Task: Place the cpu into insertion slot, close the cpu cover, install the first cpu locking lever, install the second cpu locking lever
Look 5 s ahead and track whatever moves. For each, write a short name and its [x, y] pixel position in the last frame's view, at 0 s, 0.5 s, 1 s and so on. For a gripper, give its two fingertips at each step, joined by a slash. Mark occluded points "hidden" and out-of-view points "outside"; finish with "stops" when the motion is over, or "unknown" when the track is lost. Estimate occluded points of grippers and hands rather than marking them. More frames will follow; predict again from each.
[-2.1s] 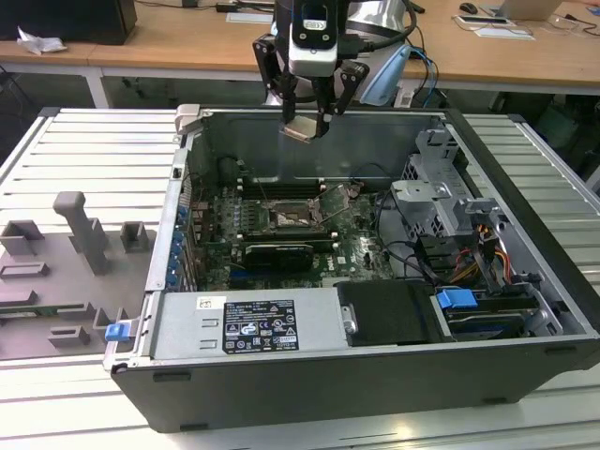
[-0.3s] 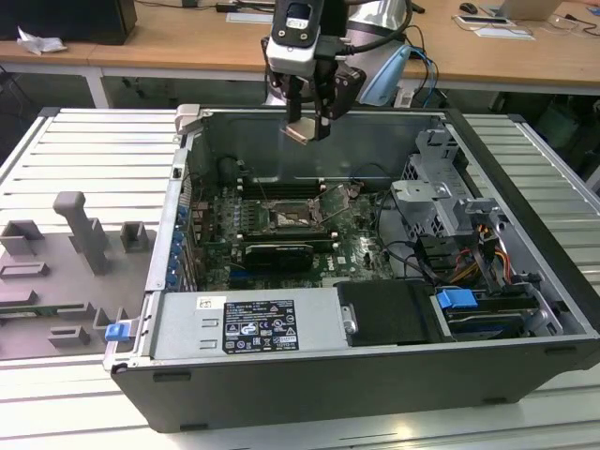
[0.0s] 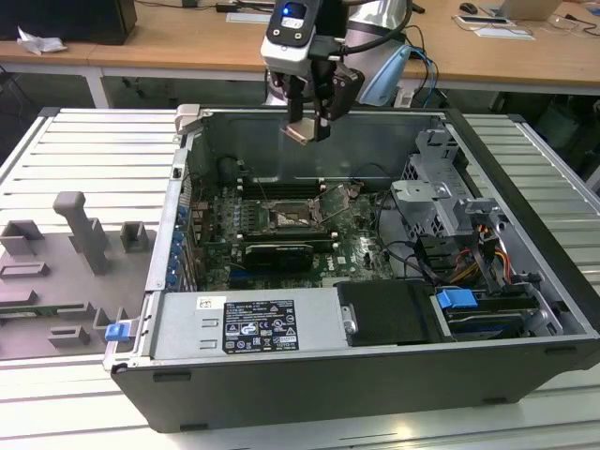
silver cpu chip: [304, 130] [305, 131] [305, 132] [306, 132] [306, 132] [307, 133] [308, 135] [308, 137] stops
gripper: [319, 142]/[297, 127] [319, 143]/[298, 127] [319, 144]/[299, 127] [318, 145]/[301, 127] [318, 145]/[302, 127] [317, 146]/[303, 128] [316, 149]/[305, 130] [314, 152]/[308, 132] [314, 153]/[308, 134] stops

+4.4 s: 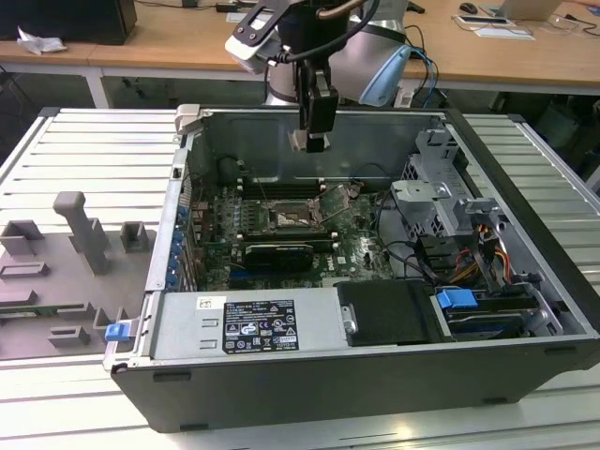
silver cpu chip: [309, 140] [309, 141] [309, 143] [309, 144] [309, 146] [309, 147] [308, 148] [308, 149] [308, 151] stops
gripper: [314, 155]/[308, 136] [314, 157]/[307, 137] [314, 158]/[307, 139] [313, 159]/[307, 140] [313, 160]/[307, 141] [313, 161]/[307, 142] [313, 162]/[307, 142] [313, 163]/[307, 144] [313, 164]/[307, 145] stops

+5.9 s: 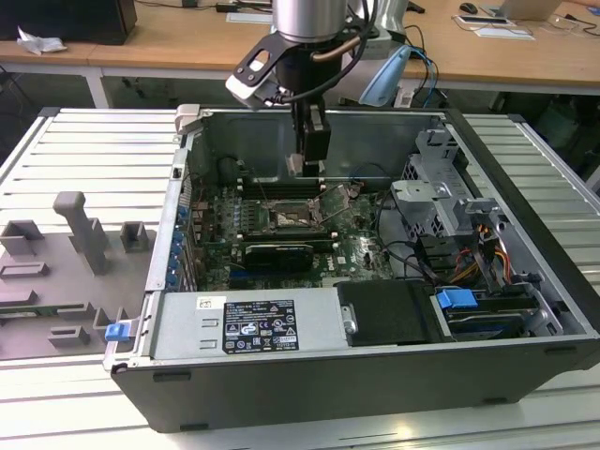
silver cpu chip: [305, 165] [304, 167] [304, 168] [303, 170] [303, 173] [302, 178] [302, 183] [301, 188] [300, 191] [300, 194] [299, 197]
gripper: [310, 178]/[304, 158] [309, 181]/[303, 161] [309, 182]/[303, 163] [308, 184]/[302, 164] [307, 185]/[302, 165] [307, 188]/[302, 169] [306, 195]/[302, 175] [305, 202]/[302, 182] [304, 203]/[301, 184] [303, 207]/[300, 187] [303, 210]/[299, 191]

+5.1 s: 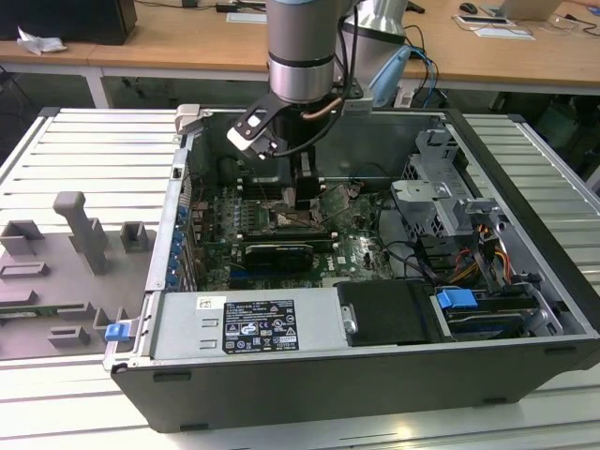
silver cpu chip: [299, 198] [298, 201] [296, 204] [295, 206] [293, 208] stops
gripper: [302, 211]/[299, 192] [300, 213]/[297, 194] [298, 216]/[295, 197] [297, 218]/[294, 199] [296, 220]/[293, 201] [294, 221]/[291, 203] stops

